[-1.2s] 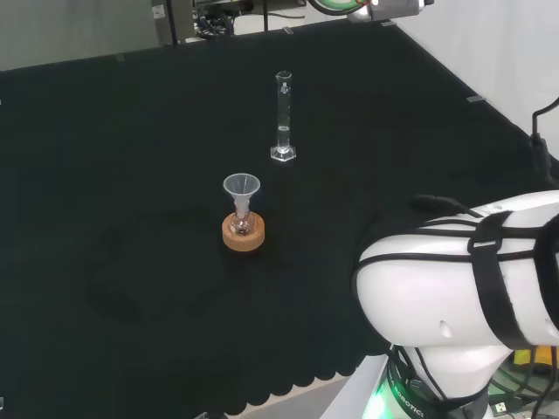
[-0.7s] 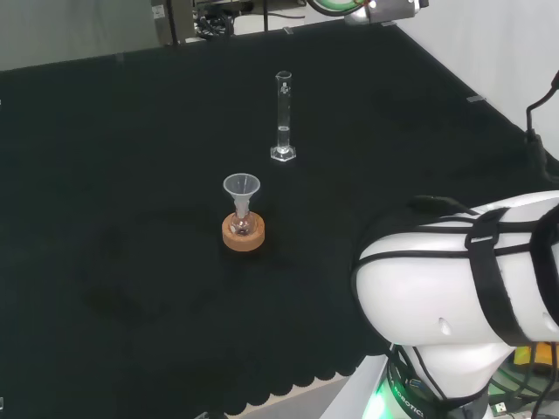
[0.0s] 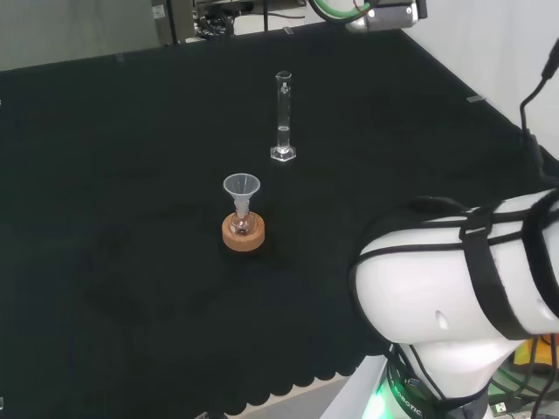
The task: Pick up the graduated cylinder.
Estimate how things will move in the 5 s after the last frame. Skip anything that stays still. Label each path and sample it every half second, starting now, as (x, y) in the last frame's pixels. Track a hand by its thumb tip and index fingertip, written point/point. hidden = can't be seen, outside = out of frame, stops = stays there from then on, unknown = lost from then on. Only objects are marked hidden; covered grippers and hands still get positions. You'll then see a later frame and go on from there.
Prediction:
five-fingered robot hand: outside outside outside (320, 44)/(331, 16) (312, 75)/(319, 46) (306, 102)/(308, 73) (300, 111)/(298, 80) (292, 115)/(288, 84) (285, 117)/(279, 86) (281, 118)/(273, 87) (278, 120)/(269, 92)

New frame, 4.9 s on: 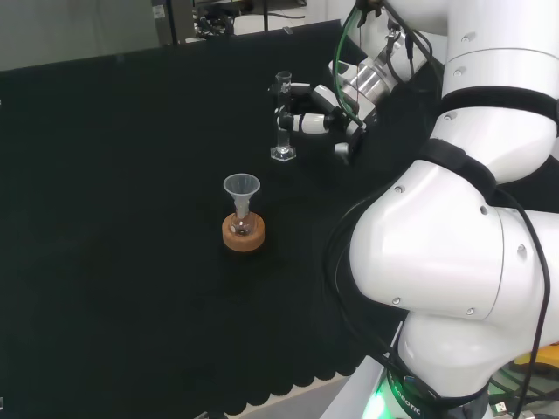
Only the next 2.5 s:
glass graduated cylinder: (283, 118) (283, 118) (284, 118) (286, 114) (291, 106) (296, 103)
five-fingered robot hand: (279, 120)/(270, 91) (275, 123)/(267, 98) (275, 124)/(268, 108) (276, 119)/(273, 114) (280, 111)/(278, 109) (285, 109)/(283, 107)

